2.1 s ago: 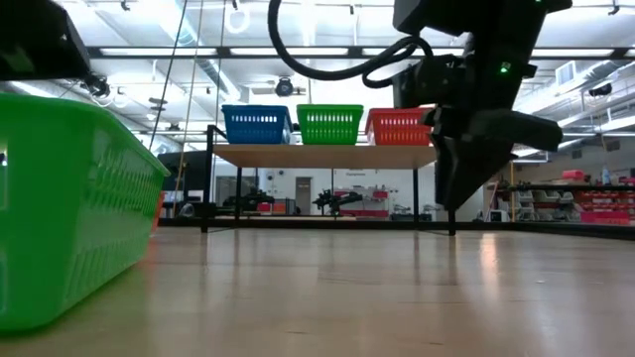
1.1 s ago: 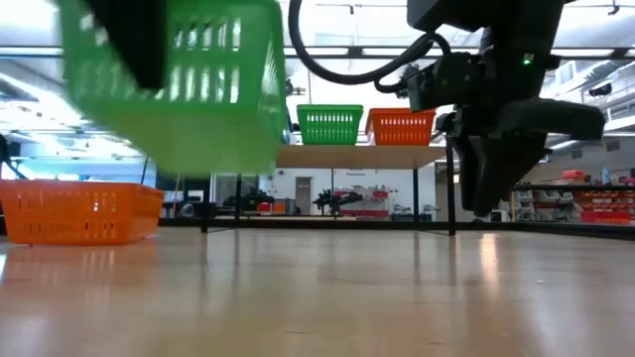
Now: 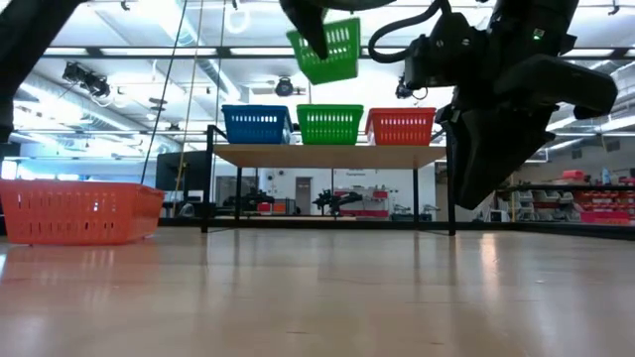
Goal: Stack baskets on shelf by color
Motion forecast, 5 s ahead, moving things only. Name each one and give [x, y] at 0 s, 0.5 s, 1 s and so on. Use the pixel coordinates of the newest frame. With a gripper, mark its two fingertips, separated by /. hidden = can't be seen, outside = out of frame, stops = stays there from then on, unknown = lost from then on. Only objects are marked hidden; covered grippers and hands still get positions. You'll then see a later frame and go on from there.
green plastic basket: [326, 51] [331, 74] [328, 86] [327, 88] [328, 93] [330, 99] [331, 107] [330, 121] stops
robot's left gripper: [326, 58]/[326, 58] [334, 80]/[334, 80] [329, 94]/[329, 94] [327, 95]/[327, 94] [330, 104]/[331, 104] [330, 107]/[331, 107] [329, 102]/[331, 103] [324, 86]/[325, 88] [294, 57]/[296, 52] [248, 67]/[246, 58] [123, 117]/[113, 107]
robot's right gripper: [469, 208]/[459, 205] [468, 208]/[457, 204] [467, 207]/[456, 204] [467, 207]/[456, 204] [467, 207]/[456, 204] [468, 208]/[457, 204] [468, 208]/[457, 204] [468, 207]/[457, 204] [471, 206]/[460, 203] [482, 224]/[469, 220] [438, 202]/[426, 200]

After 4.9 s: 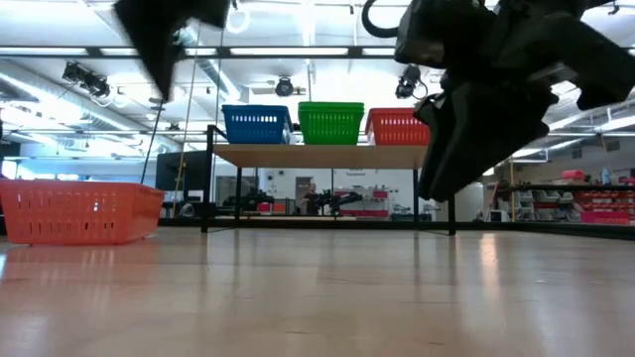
orange plastic basket: [79, 212] [79, 212] [79, 212] [107, 205] [182, 144] [238, 30] [280, 6] [317, 15] [355, 28] [397, 74] [436, 96]
robot's left gripper: [167, 101]/[162, 91] [52, 166]/[30, 160] [54, 203]/[36, 204] [47, 203]/[44, 203] [92, 133]/[89, 133] outside outside outside [271, 51]/[252, 42] [252, 81]/[238, 79] [263, 49]/[263, 46]
robot's right gripper: [437, 199]/[425, 198] [450, 212]/[439, 210] [445, 203]/[436, 203] [438, 172]/[430, 173] [401, 110]/[388, 114] outside outside outside outside outside [476, 47]/[474, 48]

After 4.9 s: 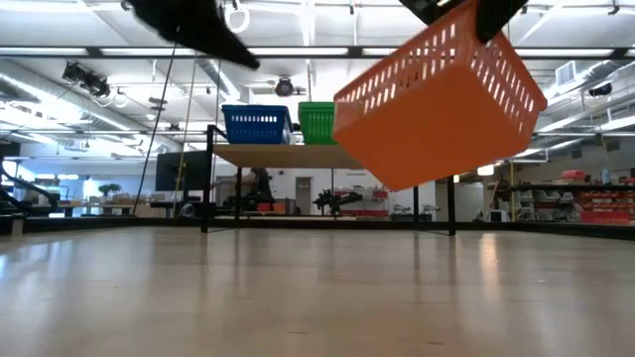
orange plastic basket: [440, 101] [415, 60] [410, 59] [409, 66] [406, 76] [405, 83] [407, 90] [410, 97] [410, 102] stops
robot's left gripper: [258, 63]/[258, 62] outside outside [264, 8]/[269, 8] [261, 12]/[265, 12] [262, 22]/[263, 20] stops
robot's right gripper: [478, 38]/[476, 39] [428, 23]/[427, 23] [405, 15]/[405, 15] [396, 46]/[396, 46] [390, 52]/[390, 52] [397, 68]/[397, 68] [401, 74]/[401, 74] [400, 73]/[400, 74] [402, 74]/[403, 75] [421, 85]/[421, 86] [418, 104]/[417, 104]

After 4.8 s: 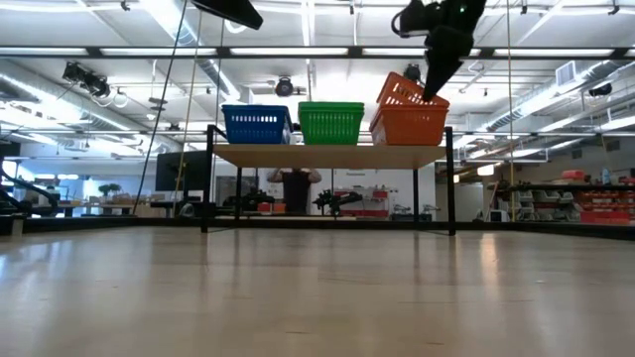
orange plastic basket: [411, 104] [411, 104] [414, 102] [414, 106] [408, 120] stops
robot's left gripper: [261, 24]/[261, 21] [261, 24]/[261, 21] [261, 24]/[262, 21] [264, 19]/[265, 16] [264, 20]/[265, 16] [263, 21]/[263, 17] [268, 9]/[266, 0] outside outside outside outside
robot's right gripper: [425, 101]/[425, 101] [414, 99]/[414, 98] [415, 81]/[415, 81] [422, 101]/[422, 101] [405, 96]/[404, 95] [425, 72]/[425, 76] [484, 58]/[484, 65] outside outside outside outside

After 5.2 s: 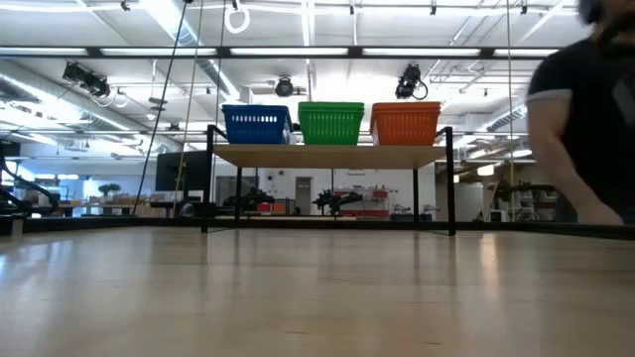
blue plastic basket: hidden [620, 213] [512, 214] [404, 215] [361, 215] [361, 215] [361, 215] [361, 215] [361, 215] [356, 215] [331, 133]
robot's left gripper: outside outside outside outside outside [342, 61]/[347, 42] [366, 104]/[374, 93] [354, 128]/[370, 109] [364, 156]/[384, 141] [357, 203]/[372, 205] [348, 109]/[349, 109]
robot's right gripper: outside outside [431, 167]/[431, 167] [350, 160]/[349, 162] [344, 108]/[334, 126] [448, 86]/[438, 102] [428, 85]/[424, 93] [437, 95]/[431, 97] [458, 105]/[452, 107] [458, 103]/[453, 106] [463, 105]/[458, 109]

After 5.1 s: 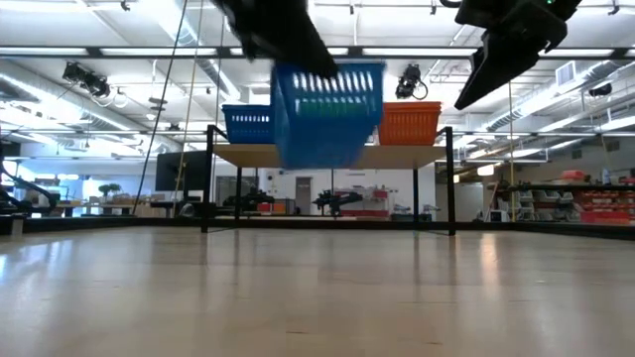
blue plastic basket: [325, 113] [279, 49] [258, 39] [258, 68] [258, 88] [259, 100] [259, 112] [259, 117] stops
robot's left gripper: [335, 77]/[336, 77] outside [256, 7]/[256, 7] [254, 57]/[254, 58] [262, 74]/[262, 74] [264, 90]/[263, 90] [263, 89]/[262, 89] [269, 69]/[269, 68] [273, 63]/[273, 58] [220, 47]/[219, 44] [187, 41]/[186, 38]
robot's right gripper: [463, 105]/[458, 109] [458, 101]/[453, 106] [448, 93]/[444, 99] [441, 86]/[437, 92] [435, 85]/[432, 90] [434, 86]/[432, 91] [434, 87]/[432, 91] [435, 87]/[432, 91] [428, 78]/[426, 86] [442, 83]/[444, 87] [472, 63]/[471, 65]

